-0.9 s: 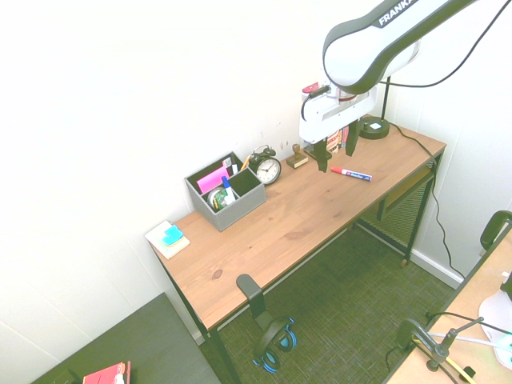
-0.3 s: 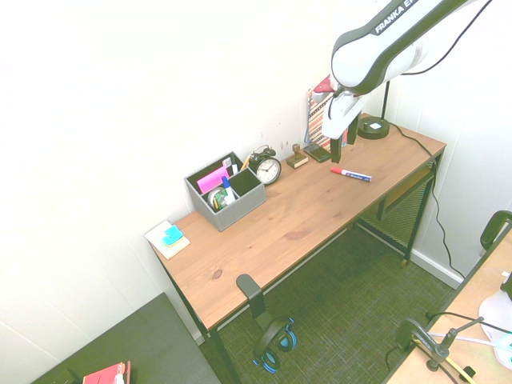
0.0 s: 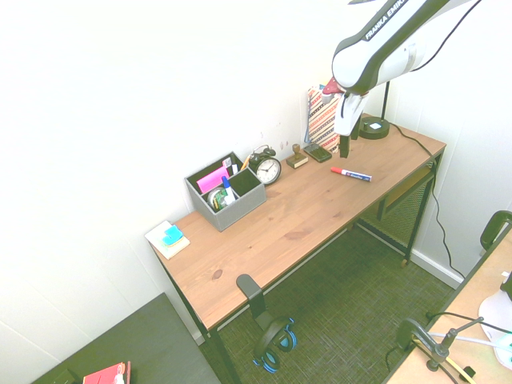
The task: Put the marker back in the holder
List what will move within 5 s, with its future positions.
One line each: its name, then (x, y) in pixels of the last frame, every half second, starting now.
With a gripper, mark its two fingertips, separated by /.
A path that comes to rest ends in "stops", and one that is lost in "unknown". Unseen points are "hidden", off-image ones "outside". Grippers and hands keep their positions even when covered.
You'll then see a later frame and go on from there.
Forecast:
marker with red cap: (351, 174) (351, 174) (351, 174) (351, 174) (351, 174) (351, 173) (330, 159) (307, 152) (277, 171) (256, 180) (251, 184)
robot gripper: (344, 157)/(354, 139) (351, 164)/(361, 148) (353, 169)/(362, 156) (352, 174)/(360, 162) (353, 178)/(358, 168) (353, 177)/(356, 172) (332, 162)/(337, 158) (308, 155)/(314, 151) (276, 173)/(284, 170) (254, 182)/(262, 179) (249, 186)/(256, 184)

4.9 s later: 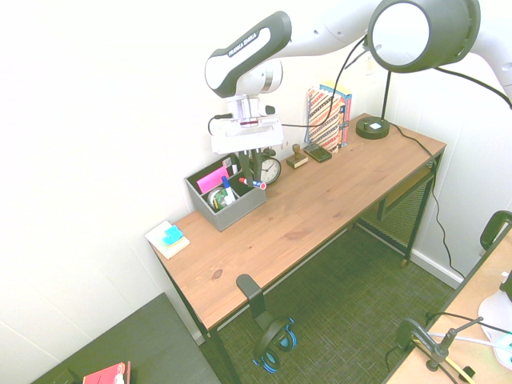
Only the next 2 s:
marker with red cap: (252, 183) (248, 185) (247, 185) (246, 189) (245, 193)
robot gripper: (250, 186)/(258, 183) (245, 186)/(252, 185) (244, 186)/(251, 185) (251, 169)/(267, 163) (257, 151)/(282, 142)

